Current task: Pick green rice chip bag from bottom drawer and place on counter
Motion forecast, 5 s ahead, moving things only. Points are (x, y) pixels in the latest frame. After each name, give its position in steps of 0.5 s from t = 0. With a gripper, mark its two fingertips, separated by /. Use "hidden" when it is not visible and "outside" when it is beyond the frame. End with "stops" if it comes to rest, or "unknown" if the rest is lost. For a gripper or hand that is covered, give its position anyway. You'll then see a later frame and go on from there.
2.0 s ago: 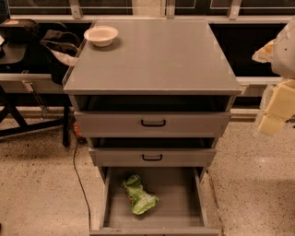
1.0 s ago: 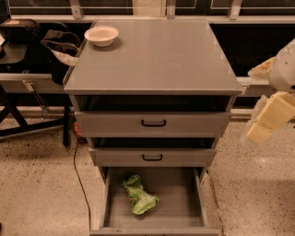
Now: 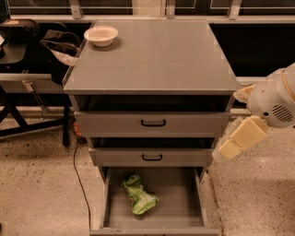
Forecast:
robot gripper with yellow fingers: (217, 158)/(234, 95) (210, 163)/(232, 102) (195, 172)/(220, 113) (185, 181)/(210, 124) (179, 188)/(204, 133) (176, 195)/(199, 143) (174, 197)/(196, 146) (172, 203)/(193, 153) (167, 209)/(186, 162) (163, 214)/(179, 169) (159, 215)/(176, 173)

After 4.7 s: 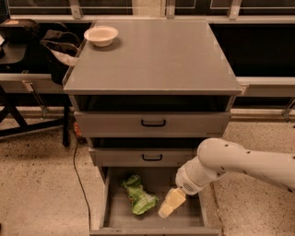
robot gripper with yellow fingers: (161, 215)/(177, 171) (158, 216)/(175, 174) (151, 215)/(167, 177) (140, 213)/(157, 178) (137, 213)/(154, 179) (138, 212)/(154, 180) (138, 205)/(153, 178) (138, 201)/(152, 177) (137, 203)/(151, 180) (137, 204)/(150, 183) (136, 207)/(148, 187)

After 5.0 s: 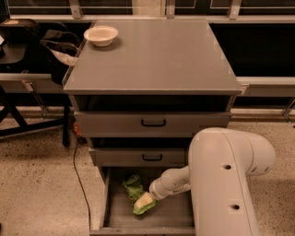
robot gripper with yellow fingers: (136, 207)/(148, 187) (137, 208)/(150, 189) (139, 211)/(151, 193) (137, 210)/(148, 194) (136, 209)/(146, 195) (136, 208)/(144, 195) (136, 206)/(142, 196) (137, 205)/(140, 199) (138, 204)/(141, 200) (139, 205)/(141, 200) (142, 203)/(144, 198)

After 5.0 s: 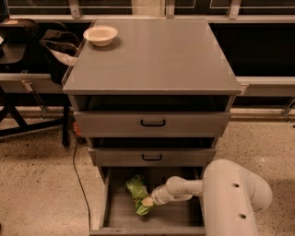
green rice chip bag: (140, 195) (140, 193) (141, 195) (142, 197) (143, 198) (142, 193) (141, 189) (141, 189) (141, 187) (140, 181) (140, 176)
robot gripper with yellow fingers: (142, 203)/(144, 198) (143, 201)/(145, 196) (144, 203)/(146, 197) (145, 204)/(147, 199) (146, 205)/(147, 199) (145, 201)/(147, 195) (143, 196)/(146, 189) (144, 197)/(147, 190) (145, 196)/(147, 189) (144, 190)/(147, 182) (143, 185)/(146, 177)

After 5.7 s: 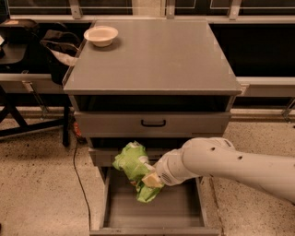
green rice chip bag: (138, 171) (135, 164) (132, 157) (129, 146) (125, 129) (119, 110) (115, 90) (112, 69) (110, 61) (109, 57) (110, 45)
robot gripper with yellow fingers: (142, 180)/(146, 171) (140, 174)/(144, 164) (138, 168)/(142, 157) (136, 157)/(141, 146) (132, 140)/(138, 128) (125, 121)/(132, 109) (120, 101)/(126, 88) (116, 79)/(122, 67) (113, 71)/(121, 59) (112, 66)/(120, 55) (112, 54)/(120, 43)

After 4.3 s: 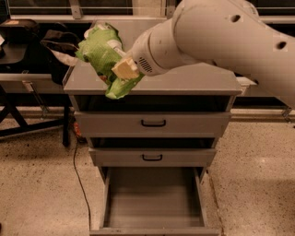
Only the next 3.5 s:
green rice chip bag: (109, 60) (109, 49) (114, 44) (118, 43) (120, 45) (124, 49) (132, 59) (138, 65)
robot gripper with yellow fingers: (112, 70)/(120, 59) (112, 58)/(120, 47) (115, 51)/(122, 41) (117, 49)/(124, 39) (118, 50)/(125, 40) (119, 52)/(128, 41) (118, 54)/(135, 41) (117, 56)/(140, 41)

